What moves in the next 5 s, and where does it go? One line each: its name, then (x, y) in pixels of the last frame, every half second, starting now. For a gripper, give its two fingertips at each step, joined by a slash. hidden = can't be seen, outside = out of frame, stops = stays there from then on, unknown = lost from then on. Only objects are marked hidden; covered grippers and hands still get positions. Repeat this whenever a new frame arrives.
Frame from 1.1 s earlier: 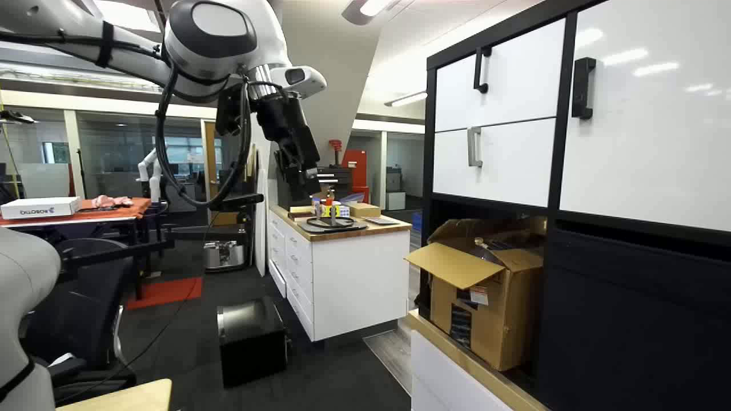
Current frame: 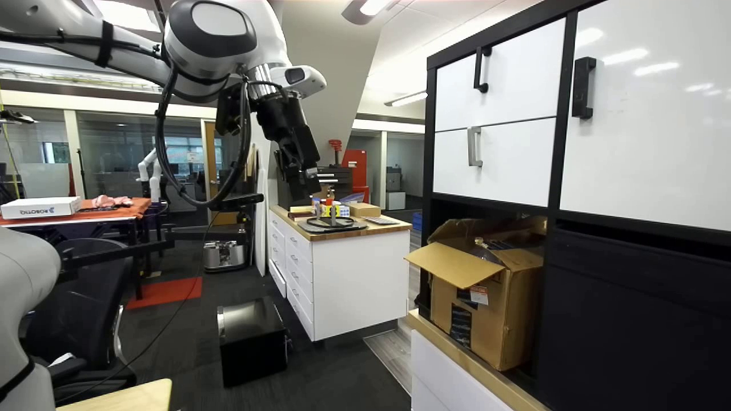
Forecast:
gripper: (317, 192)/(302, 199) (317, 193)/(302, 200) (326, 210)/(308, 215) (351, 227)/(325, 229) (383, 225)/(350, 230) (397, 227)/(363, 232) (397, 227)/(364, 233) (409, 239)/(374, 246) (425, 245)/(391, 257) (446, 228)/(414, 245) (460, 236)/(430, 255)

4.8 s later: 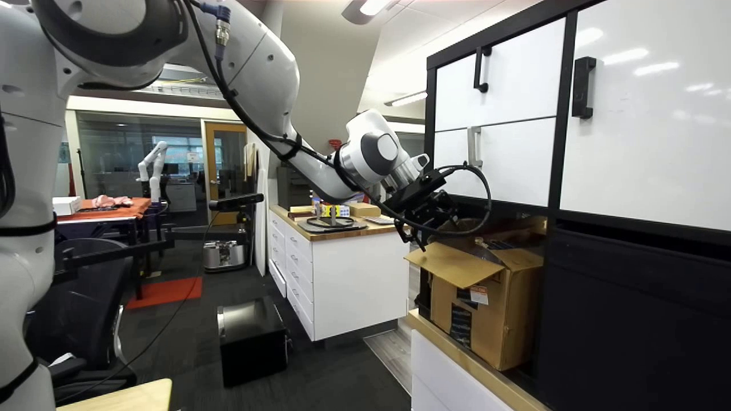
brown cardboard box: (484, 291) (485, 291) (487, 291) (488, 291) (487, 293) (485, 294) (476, 299) (466, 307) (459, 311) stops
gripper: (455, 230)/(425, 249) (465, 242)/(436, 261) (463, 248)/(444, 261) (459, 252)/(451, 258) (454, 253)/(447, 258) (447, 256)/(440, 260) (431, 260)/(423, 265) (412, 266)/(404, 271) (399, 270)/(391, 275) (406, 248)/(385, 261) (409, 235)/(372, 252)

